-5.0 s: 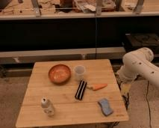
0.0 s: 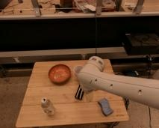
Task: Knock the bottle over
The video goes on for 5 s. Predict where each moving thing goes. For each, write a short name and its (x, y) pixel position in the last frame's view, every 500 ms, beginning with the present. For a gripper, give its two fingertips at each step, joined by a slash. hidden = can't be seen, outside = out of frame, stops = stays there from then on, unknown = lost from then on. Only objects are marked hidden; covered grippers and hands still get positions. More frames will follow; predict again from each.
robot's right gripper: (88, 99)/(81, 80) (85, 100)/(78, 81) (83, 101)/(75, 83) (81, 102)/(73, 86) (76, 97)/(73, 92) (73, 99)/(71, 96) (69, 103)/(67, 99) (63, 105)/(61, 101) (58, 105)/(56, 102) (59, 104)/(54, 98) (61, 106)/(50, 92)

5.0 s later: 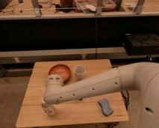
robot's right gripper: (61, 106)/(50, 92) (57, 101)/(50, 93) (55, 101)/(47, 92) (51, 98)/(47, 94) (50, 98)/(45, 93) (50, 98)/(42, 92) (46, 97)/(43, 94) (43, 96)/(42, 96) (42, 96)/(41, 96) (42, 96)/(41, 96) (41, 97)/(40, 96)

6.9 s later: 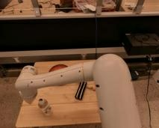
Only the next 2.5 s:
small clear plastic bottle: (45, 107) (45, 107) (45, 107) (45, 107) (47, 109) (49, 111)
robot's right gripper: (28, 102)/(27, 102) (27, 104)/(26, 103) (28, 104)/(26, 104) (28, 105)/(27, 105) (34, 103)/(32, 103) (52, 99)/(51, 98)

